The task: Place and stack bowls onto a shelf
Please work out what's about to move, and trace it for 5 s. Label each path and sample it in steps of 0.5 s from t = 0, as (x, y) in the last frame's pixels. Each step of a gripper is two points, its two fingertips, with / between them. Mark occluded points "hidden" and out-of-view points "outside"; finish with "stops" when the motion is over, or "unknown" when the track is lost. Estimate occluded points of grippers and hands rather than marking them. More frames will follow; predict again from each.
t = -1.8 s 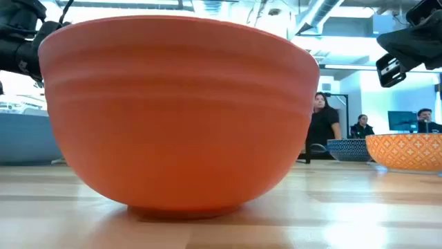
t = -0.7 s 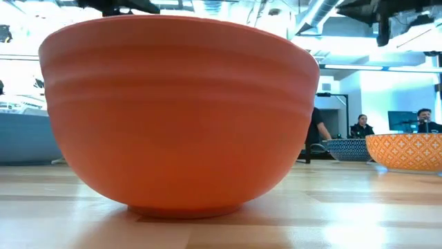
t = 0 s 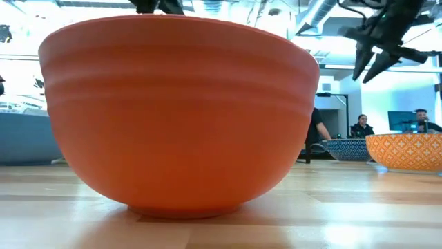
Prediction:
blue patterned bowl with yellow interior: (351, 150) (351, 150) (351, 150) (352, 150) (355, 150) (349, 150) (346, 149) (354, 146) (364, 127) (345, 80) (317, 48)
left gripper: (185, 38)/(156, 38) (164, 66)/(148, 66) outside outside outside outside outside outside outside (278, 12)/(264, 25) (283, 21)/(271, 30)
right gripper: (354, 80)/(364, 83) (367, 107)/(378, 107) (371, 126)/(382, 125) (374, 143)/(386, 142) (375, 151)/(388, 147) (369, 150)/(379, 148) (366, 150)/(375, 148) (375, 142)/(384, 141) (386, 117)/(394, 118) (361, 74)/(367, 76) (325, 47)/(331, 48)

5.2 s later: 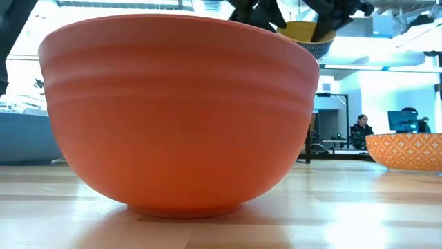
blue patterned bowl with yellow interior: (306, 41) (298, 39) (299, 43) (294, 36) (284, 23) (276, 29) hidden hidden hidden hidden hidden
left gripper: (286, 28)/(276, 34) (281, 27)/(274, 33) (280, 28)/(275, 34) (278, 34)/(274, 38) (270, 21)/(266, 24) (264, 25)/(260, 28) (220, 48)/(215, 50) outside outside outside outside
right gripper: (313, 42)/(318, 43) (306, 39)/(310, 41) (305, 42)/(309, 43) (289, 30)/(294, 31) (286, 17)/(290, 17) (283, 23)/(291, 24) (284, 17)/(298, 24) (311, 30)/(326, 39) (336, 57)/(354, 66) (362, 84)/(383, 93) (387, 108)/(410, 117)

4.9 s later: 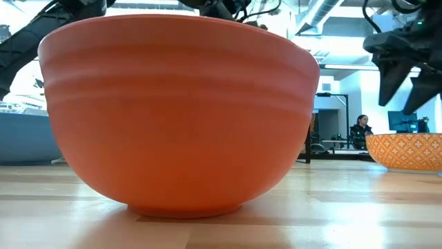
orange patterned bowl: (410, 152) (410, 152) (410, 152) (423, 151) (429, 151) (428, 152) (428, 153) (395, 144) (334, 111) hidden hidden
left gripper: outside (274, 9)/(263, 18) (257, 29)/(229, 34) outside outside outside outside outside outside outside (213, 45)/(198, 50)
right gripper: (382, 106)/(405, 115) (406, 117)/(430, 127) (405, 126)/(433, 135) (421, 138)/(439, 143) (432, 142)/(441, 146) (437, 142)/(441, 145) (441, 142)/(441, 143) (426, 133)/(428, 135) (348, 92)/(354, 94) (279, 64)/(285, 65) (262, 50)/(268, 52)

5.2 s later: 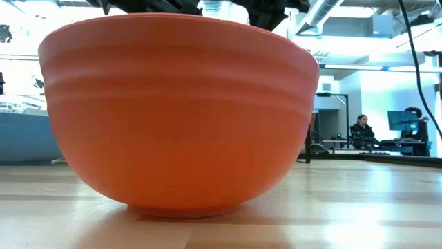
right gripper: (256, 45)/(261, 46) (244, 26)/(250, 28) outside outside outside outside (344, 26)/(360, 33) (339, 30)/(355, 36) (332, 35)/(349, 40) (327, 39)/(344, 44) outside

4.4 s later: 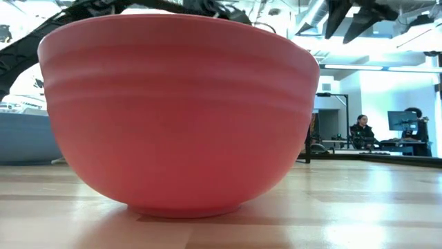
white patterned bowl with red rim: hidden hidden hidden hidden (409, 104) (341, 83) hidden hidden hidden hidden hidden
right gripper: (327, 39)/(344, 44) outside outside outside outside (311, 57)/(319, 58) (280, 89)/(286, 90) (274, 120)/(280, 121) (277, 133)/(283, 134) (278, 136)/(284, 136) (275, 135)/(287, 136)

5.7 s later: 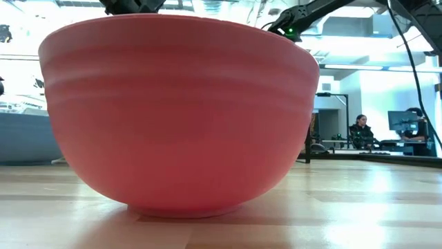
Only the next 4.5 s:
right gripper: (270, 133)/(290, 135) (258, 100)/(279, 107) (254, 64)/(276, 75) (262, 39)/(286, 52) (254, 56)/(285, 72) (236, 113)/(267, 125) (242, 144)/(272, 148) (244, 144)/(270, 148) (248, 145)/(264, 148) (252, 139)/(261, 140)

